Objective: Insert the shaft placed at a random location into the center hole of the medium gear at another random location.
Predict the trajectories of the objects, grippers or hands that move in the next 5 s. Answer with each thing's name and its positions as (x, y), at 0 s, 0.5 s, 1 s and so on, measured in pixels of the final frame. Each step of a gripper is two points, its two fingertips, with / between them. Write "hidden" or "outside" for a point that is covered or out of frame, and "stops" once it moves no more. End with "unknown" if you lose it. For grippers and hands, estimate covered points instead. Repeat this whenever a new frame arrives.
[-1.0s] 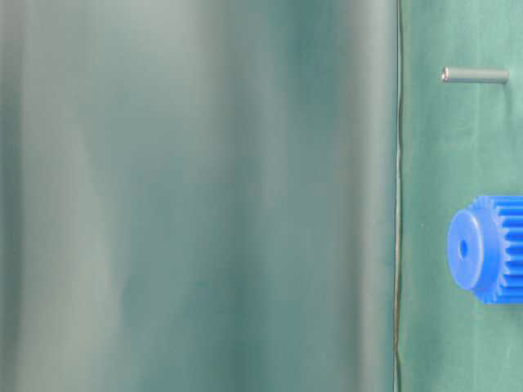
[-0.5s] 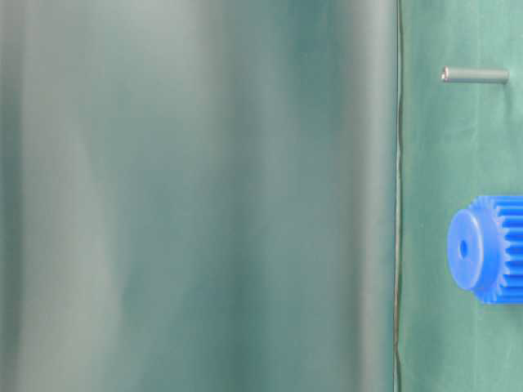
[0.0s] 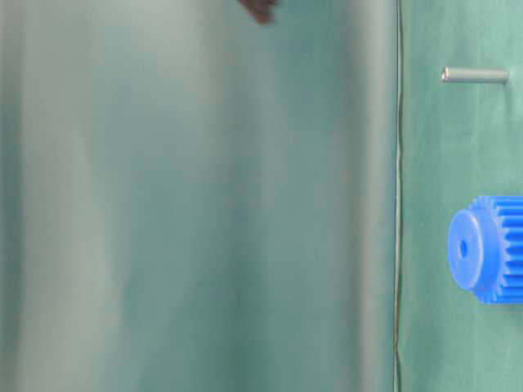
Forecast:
metal shaft: (476, 75) (476, 75) (476, 75) (475, 75) (444, 76) (412, 77) (401, 78) (399, 124) (395, 206) (401, 244) (419, 253)
black robot gripper: (275, 3)/(266, 22) (397, 57)/(376, 60) (463, 81)/(434, 79) (460, 86)/(441, 83) (424, 87)/(411, 84) (388, 88)/(380, 85) (376, 89)/(370, 86) (373, 136)/(367, 132) (367, 218)/(363, 213) (373, 256)/(369, 251) (390, 265)/(386, 260)

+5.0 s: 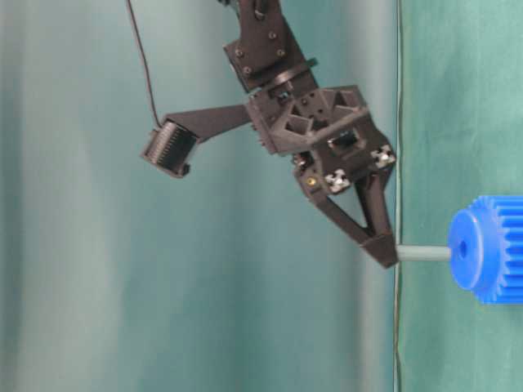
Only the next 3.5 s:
metal shaft: (418, 253) (435, 255) (400, 256) (421, 250) hidden hidden hidden hidden
black robot gripper: (390, 265)/(386, 260) (407, 268)/(402, 262) (371, 269)/(367, 263) (393, 264)/(388, 258) (417, 262)/(412, 256) (443, 261)/(437, 255) (458, 261)/(453, 255) (458, 261)/(453, 255)

